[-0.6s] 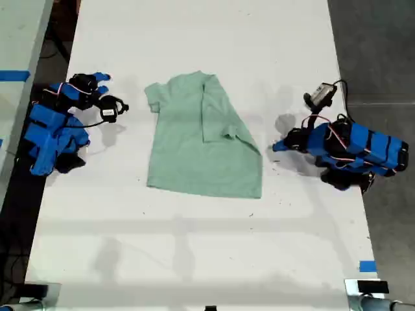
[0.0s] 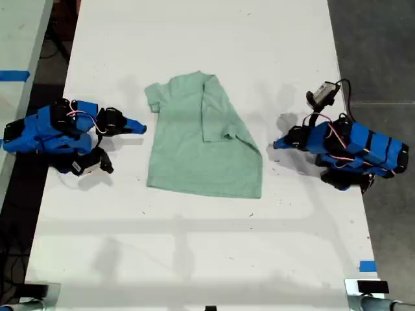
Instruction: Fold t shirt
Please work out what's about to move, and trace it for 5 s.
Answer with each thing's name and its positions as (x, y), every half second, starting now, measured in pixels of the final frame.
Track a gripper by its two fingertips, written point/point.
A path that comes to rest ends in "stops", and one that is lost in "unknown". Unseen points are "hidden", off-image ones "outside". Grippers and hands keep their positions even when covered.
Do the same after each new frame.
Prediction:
mint green t-shirt: (202, 140) (202, 140) (202, 140) (202, 140) (203, 141) (204, 144) (206, 148) stops
robot's left gripper: (145, 133)/(146, 133) (139, 99)/(146, 98) (143, 88)/(153, 88) (152, 94)/(153, 94) (186, 88)/(186, 88) (208, 105)/(213, 106) (135, 70)/(135, 70) (148, 125)/(148, 125) stops

